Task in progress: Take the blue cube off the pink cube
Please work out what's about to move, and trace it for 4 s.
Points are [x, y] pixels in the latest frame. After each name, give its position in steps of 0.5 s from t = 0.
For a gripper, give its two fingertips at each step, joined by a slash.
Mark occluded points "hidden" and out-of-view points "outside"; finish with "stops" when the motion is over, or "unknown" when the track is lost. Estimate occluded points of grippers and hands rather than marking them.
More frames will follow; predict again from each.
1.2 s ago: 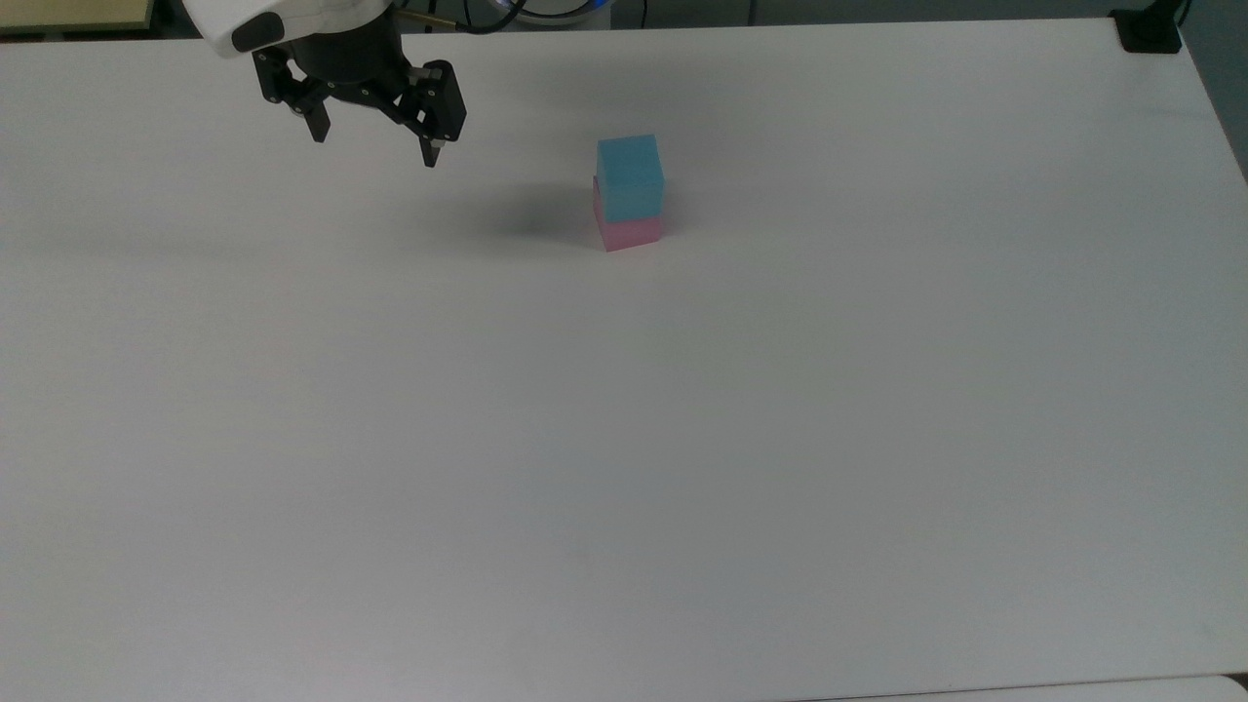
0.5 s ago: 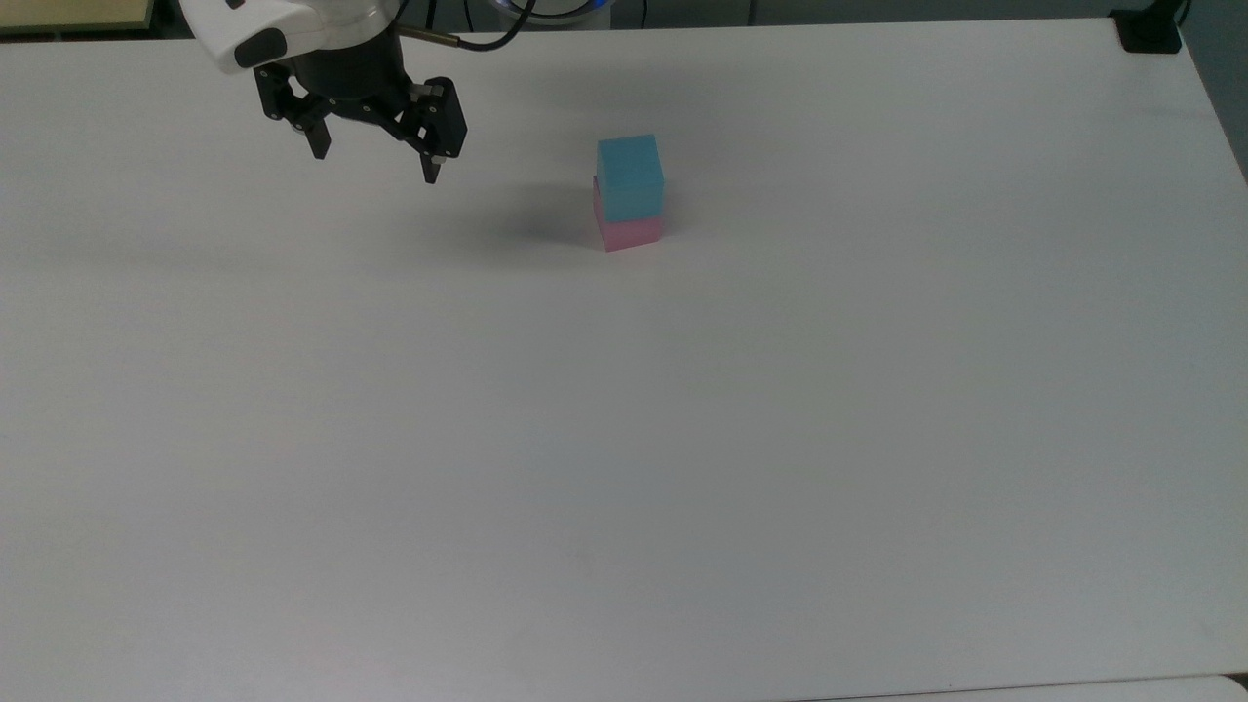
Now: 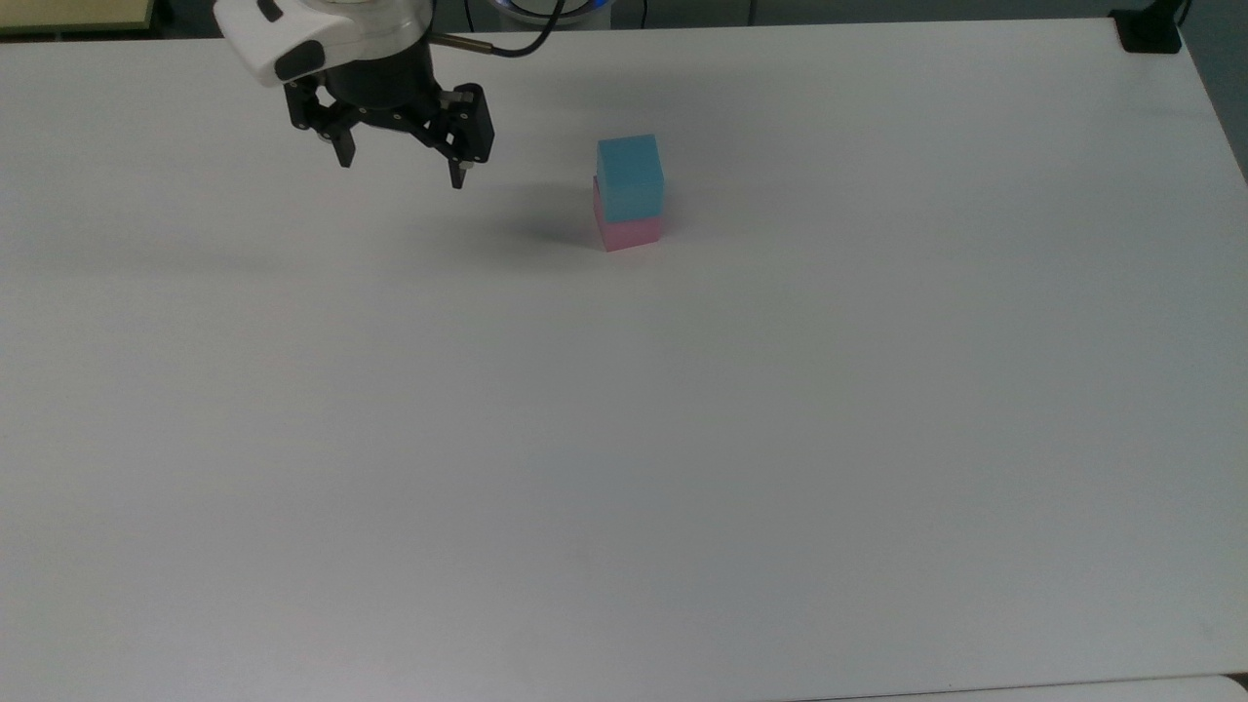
blue cube: [630, 179] [630, 179] [630, 179] [630, 179] [633, 180] [627, 178] [554, 211] [474, 296] [451, 354]
gripper: [355, 162]/[454, 180] [411, 153]/[513, 165] [521, 160]/[616, 160] [584, 162]/[668, 151] [596, 177]/[672, 163] [609, 175]/[657, 164] [528, 181]/[582, 172] [442, 310]/[495, 303] [425, 348]/[483, 341]

